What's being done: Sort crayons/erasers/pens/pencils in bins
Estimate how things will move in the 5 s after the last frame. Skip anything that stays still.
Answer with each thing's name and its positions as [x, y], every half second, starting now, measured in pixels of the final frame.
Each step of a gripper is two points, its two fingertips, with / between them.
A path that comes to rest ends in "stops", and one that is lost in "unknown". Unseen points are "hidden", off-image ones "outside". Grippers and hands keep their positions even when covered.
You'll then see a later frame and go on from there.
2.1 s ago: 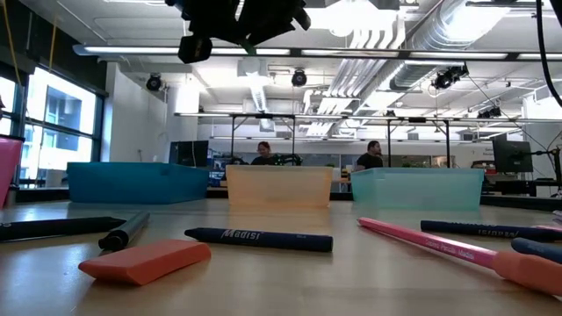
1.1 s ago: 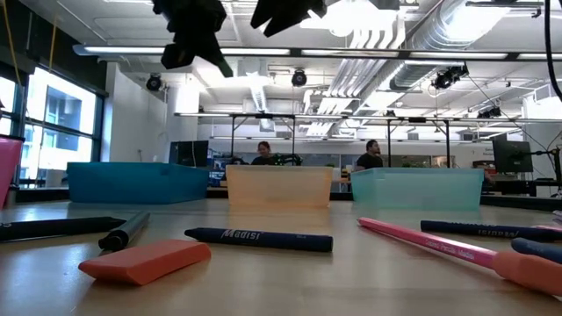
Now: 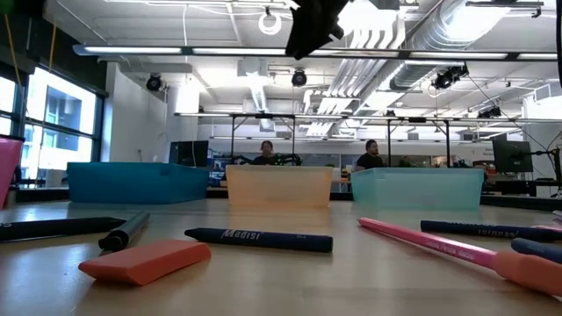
robot's left gripper: outside outside outside outside outside outside [16, 76]/[13, 40] [152, 64]/[153, 41] [171, 72]/[174, 55] [173, 72]/[173, 56] [174, 74]/[174, 59]
robot's right gripper: [288, 56]/[297, 59] [295, 64]/[303, 66] [296, 66]/[303, 68] [296, 66]/[303, 69] [304, 72]/[312, 75] [307, 69]/[316, 75] [318, 65]/[327, 74] [326, 69]/[338, 78] [338, 55]/[358, 68] [362, 39]/[394, 53] [391, 27]/[443, 47]

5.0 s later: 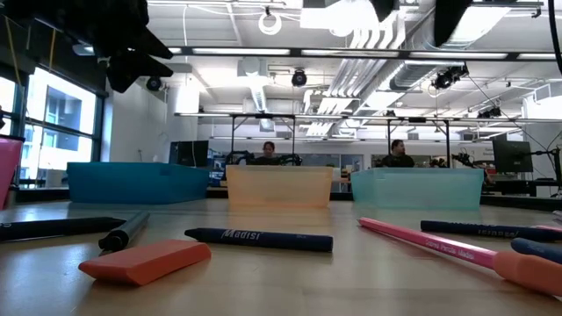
pink colored pencil: [443, 246] [443, 246] [443, 246] [443, 246] [443, 246] [439, 245] [432, 243] [405, 208] [373, 161] [379, 99] [384, 63]
orange-red eraser: [533, 272] [533, 272] [533, 272] [533, 272] [535, 273] [547, 272] [541, 271] [486, 224] [422, 164] [407, 103] [404, 68]
robot's left gripper: [174, 74]/[174, 59] [175, 86]/[176, 72] [158, 104]/[158, 89] [157, 103]/[156, 88] [157, 103]/[157, 87] [157, 103]/[156, 88] [155, 102]/[153, 86] [144, 111]/[141, 96] [144, 111]/[140, 97] [142, 110]/[138, 95] [141, 109]/[134, 93]
robot's right gripper: [391, 27]/[443, 47] [443, 71]/[500, 91] [436, 188]/[513, 202] [448, 240]/[525, 244] [527, 311]/outside outside [538, 289]/[544, 289] [517, 283]/[523, 283] [420, 180]/[425, 181] [391, 105]/[394, 106] [406, 64]/[408, 64]

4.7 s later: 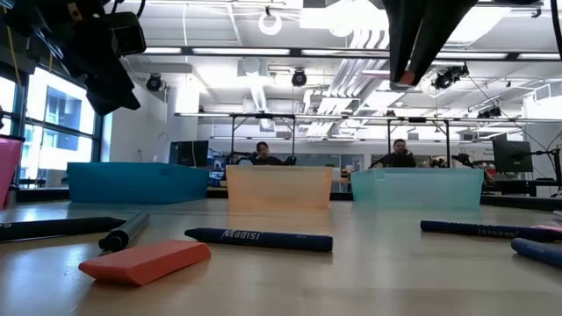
pink colored pencil: [385, 74] [383, 55] [409, 93] [402, 125] [399, 149] [400, 159] hidden hidden hidden hidden hidden
orange-red eraser: [405, 79] [403, 61] [428, 104] [424, 136] [422, 153] hidden hidden hidden hidden hidden hidden
robot's left gripper: [140, 109]/[135, 93] [141, 108]/[134, 94] [147, 114]/[143, 102] [163, 108]/[164, 98] [164, 108]/[168, 98] [164, 108]/[168, 98] [164, 109]/[167, 98] [164, 109]/[167, 98] [163, 108]/[167, 97] [145, 124]/[150, 109] [172, 56]/[172, 28]
robot's right gripper: [402, 85]/[405, 85] [403, 66]/[405, 66] [425, 107]/[427, 107] [426, 145]/[427, 145] [422, 160]/[423, 160] [431, 180]/[432, 180] [437, 192]/[438, 192] [434, 193]/[437, 193] [412, 180]/[422, 181] [391, 137]/[401, 139] [384, 123]/[395, 126]

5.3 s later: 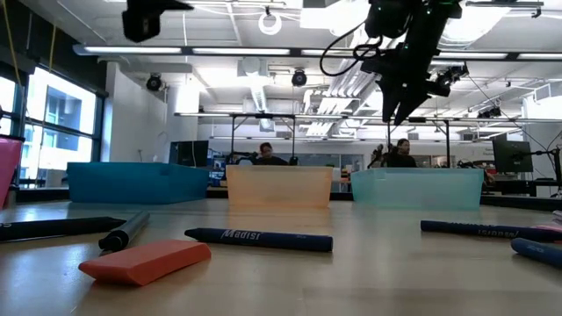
robot's left gripper: [195, 8]/outside [161, 30]/outside [77, 110]/[90, 79] [85, 148]/[92, 126] [191, 138]/[167, 126] [203, 133]/[165, 127] [205, 155]/[156, 153] [167, 204]/[93, 211] [177, 207]/[116, 214] [175, 229]/[113, 238] [173, 255]/[113, 265]

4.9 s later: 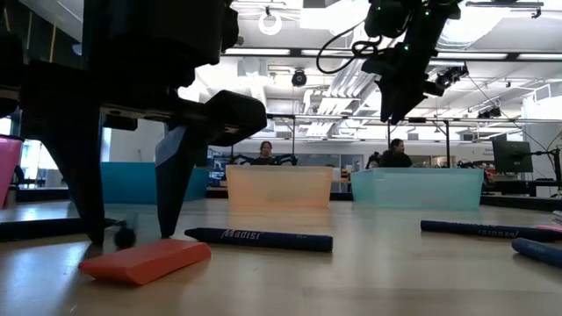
dark grey pen: [128, 231] [133, 229] [135, 227] [172, 188] [230, 141] [284, 105] [270, 55] [203, 90] [163, 137] hidden hidden
robot's left gripper: [169, 256]/[107, 266] [170, 257]/[143, 261] [163, 255]/[157, 256] [206, 201]/[201, 201] [269, 130]/[268, 130] [303, 95]/[304, 95] [288, 46]/[289, 45] [223, 84]/[224, 83] [178, 139]/[179, 139] [160, 160]/[161, 160] [155, 171]/[157, 171]

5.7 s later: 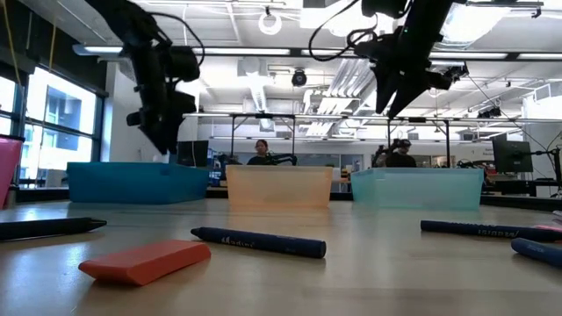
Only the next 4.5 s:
robot's left gripper: [165, 153]/[172, 152] [199, 117]/[207, 112] [216, 104]/[224, 96] [171, 75]/[178, 64] [157, 88]/[164, 82] [160, 94]/[164, 87] [165, 98]/[169, 92] [168, 100]/[171, 95] [169, 101]/[172, 96] [166, 95]/[167, 86]
robot's right gripper: [379, 114]/[389, 118] [384, 101]/[393, 107] [410, 91]/[416, 100] [419, 80]/[420, 93] [438, 120]/[442, 131] [486, 183]/[490, 187] [498, 221]/[499, 221] [518, 259]/[523, 253] [510, 253]/[515, 250] [503, 244]/[504, 244]

